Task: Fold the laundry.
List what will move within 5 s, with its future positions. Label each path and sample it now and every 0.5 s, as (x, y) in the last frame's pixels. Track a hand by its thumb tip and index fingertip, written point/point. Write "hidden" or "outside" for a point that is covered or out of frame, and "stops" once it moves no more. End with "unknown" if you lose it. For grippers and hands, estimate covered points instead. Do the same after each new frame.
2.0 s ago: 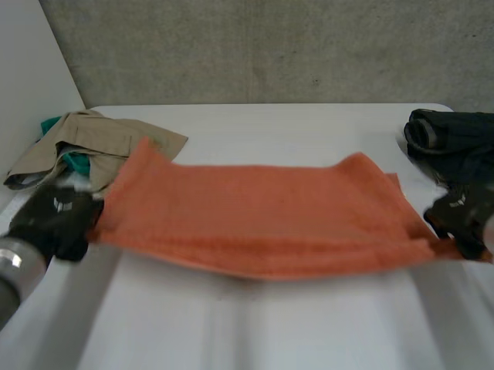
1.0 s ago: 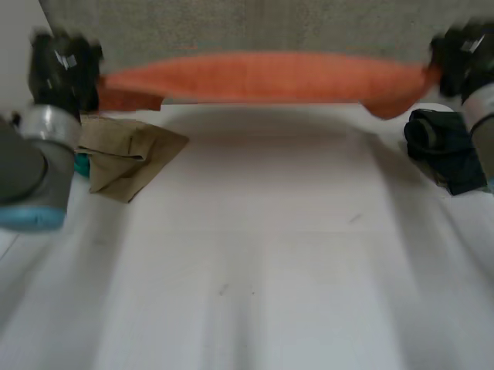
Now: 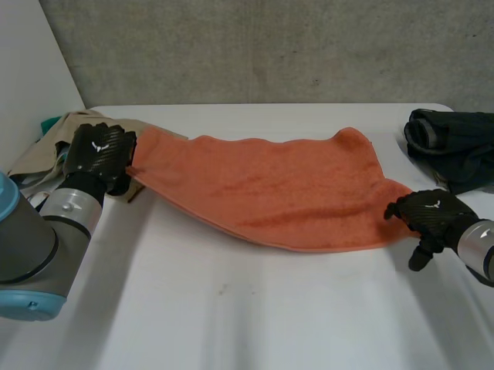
orange towel: (272, 188) (269, 171) (236, 154) (226, 163) (227, 171) (240, 192) (246, 159) (249, 112) (266, 193) (264, 206) (266, 214)
left robot hand: (127, 176)/(132, 163) (147, 112)/(150, 98) (127, 65)/(126, 50) (104, 75)/(101, 63) (95, 89)/(92, 77) (85, 137)/(82, 124) (93, 133)/(92, 120) (106, 114)/(107, 100) (118, 226)/(126, 212) (132, 189)/(139, 175) (138, 190)/(149, 159)
right robot hand: (414, 267)/(387, 217) (274, 245)/(273, 175) (367, 212)/(373, 178) (384, 225)/(387, 204) (383, 242)/(382, 226) (448, 224)/(438, 206) (444, 177)/(435, 159) (419, 125)/(414, 108) (425, 221)/(413, 204) (410, 191)/(400, 177) (413, 195)/(405, 182)

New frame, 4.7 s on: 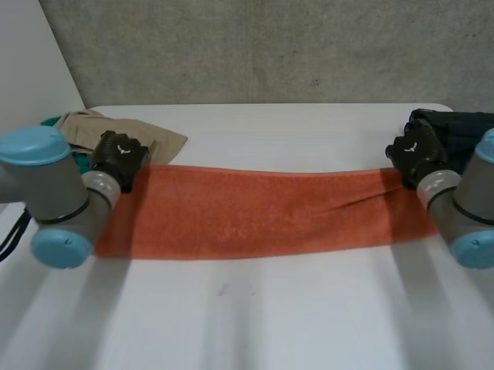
orange towel: (262, 212) (268, 215) (277, 218) (287, 221) (248, 226) (255, 231) (239, 244) (226, 251) (227, 250) (225, 250) (220, 240)
left robot hand: (137, 174)/(144, 160) (138, 201)/(152, 158) (139, 224)/(158, 155) (123, 207)/(138, 132) (118, 207)/(131, 130) (161, 197)/(180, 115) (178, 174)/(199, 87) (201, 231)/(217, 148) (225, 253)/(251, 176) (237, 214)/(283, 139) (238, 206)/(288, 131)
right robot hand: (404, 180)/(394, 166) (419, 205)/(411, 192) (441, 228)/(435, 215) (368, 189)/(345, 159) (223, 249)/(187, 211) (304, 236)/(282, 209) (257, 273)/(225, 242) (236, 281)/(199, 227) (268, 274)/(233, 209) (268, 294)/(227, 228) (258, 279)/(224, 225)

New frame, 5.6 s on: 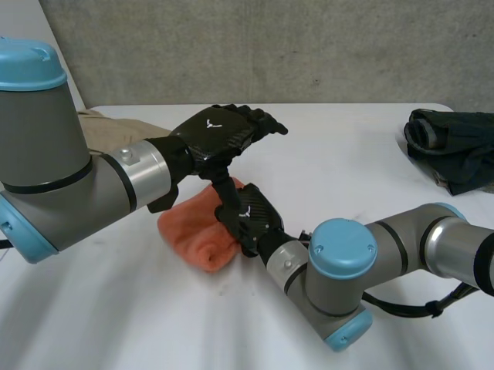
orange towel: (212, 224) (368, 87) (449, 64) (471, 131) stops
khaki shorts: (102, 153) (102, 153) (102, 153) (102, 153) (102, 153) (103, 153) (107, 135) (211, 175) (275, 212) (310, 202) (382, 196)
green cloth: hidden hidden hidden (68, 150) (68, 150) (69, 153) (80, 134) (162, 164) (210, 195) (213, 199) (227, 204)
left robot hand: (235, 207)/(286, 132) (227, 178)/(278, 97) (228, 172)/(279, 89) (235, 184)/(289, 101) (244, 171)/(303, 76) (120, 155)/(148, 100) (88, 112)/(98, 87) (216, 163)/(226, 144) (239, 213)/(257, 165) (178, 210)/(201, 137) (193, 216)/(218, 153)
right robot hand: (244, 250)/(220, 216) (400, 102)/(394, 76) outside outside outside (359, 209)/(323, 143) (361, 223)/(326, 157) (383, 220)/(357, 151) (352, 217)/(328, 150) (348, 201)/(328, 152) (414, 184)/(402, 157)

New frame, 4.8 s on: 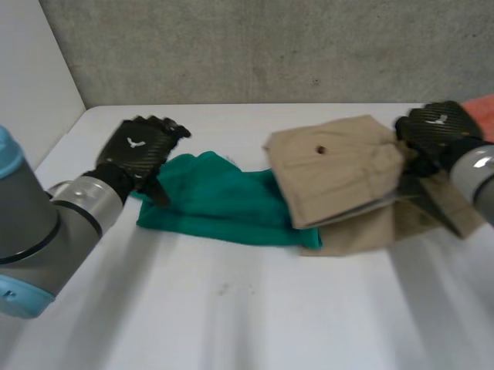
khaki shorts: (369, 185) (401, 214) (401, 216) (386, 214) (377, 212) (181, 262) (278, 220) (278, 222) (273, 211) (242, 151) (243, 160)
green cloth: (222, 202) (233, 207) (224, 197) (104, 156) (81, 170) stops
left robot hand: (167, 203)/(189, 135) (233, 234)/(262, 181) (222, 200)/(233, 183) (41, 126)/(40, 108) (145, 176)/(155, 114) (124, 157)/(126, 76) (168, 211)/(180, 136) (170, 244)/(182, 193) (176, 224)/(182, 199) outside (181, 72)/(182, 55)
right robot hand: (409, 168)/(399, 141) (421, 208)/(406, 180) (417, 217)/(401, 191) (395, 224)/(378, 199) (379, 223)/(360, 198) (222, 218)/(186, 193) (360, 179)/(324, 123) (341, 249)/(310, 181) (323, 260)/(299, 214) outside (354, 96)/(351, 77)

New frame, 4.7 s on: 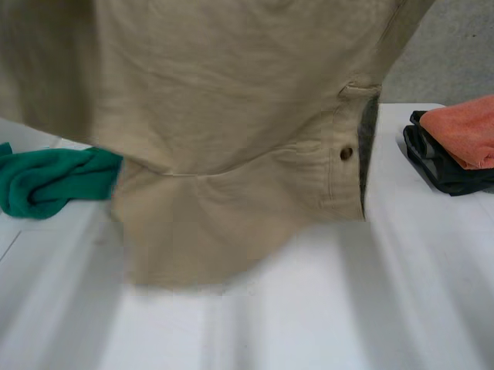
khaki shorts: (224, 116) (256, 189) (256, 197) (255, 205) (264, 236) (266, 226) (277, 226) (290, 231) (286, 218) (280, 209) (301, 215)
left robot hand: outside (181, 72)/(182, 55) (179, 168)/(182, 151) (177, 263)/(182, 247) (163, 328)/(175, 312) (176, 239)/(183, 224) (184, 219)/(191, 202) (189, 224)/(197, 206) (199, 185)/(210, 146) (201, 184)/(216, 122) (192, 191)/(206, 117)
right robot hand: outside (354, 96)/(351, 77) (357, 162)/(347, 142) (360, 228)/(343, 207) (410, 281)/(389, 261) (380, 291)/(348, 232) (380, 267)/(353, 216) (395, 236)/(376, 208) (376, 198)/(357, 159) (372, 208)/(360, 180) (401, 194)/(386, 171)

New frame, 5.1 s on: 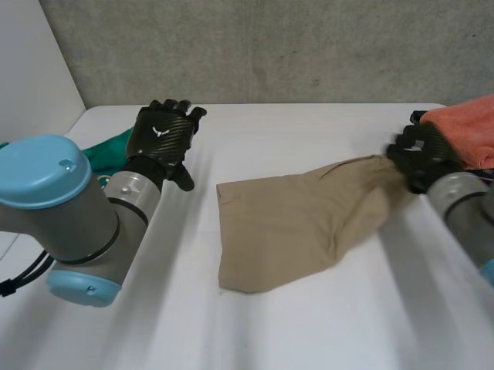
khaki shorts: (307, 217) (315, 217) (309, 219) (302, 222) (276, 231) (270, 233) (270, 233) (267, 231) (255, 211) (282, 158) (439, 121)
left robot hand: (190, 187)/(204, 112) (176, 206)/(188, 130) (176, 208)/(189, 131) (177, 209)/(190, 132) (176, 197)/(186, 117) (237, 223)/(243, 150) (255, 204)/(278, 129) (277, 195)/(332, 117) (278, 203)/(337, 128) (272, 191)/(329, 113) (268, 178)/(324, 93)
right robot hand: (408, 183)/(390, 156) (249, 264)/(208, 231) (317, 225)/(284, 196) (384, 187)/(360, 160) (283, 251)/(229, 209) (304, 230)/(270, 171) (317, 238)/(283, 174) (304, 272)/(267, 211) (282, 229)/(264, 193) (279, 176)/(266, 146) outside

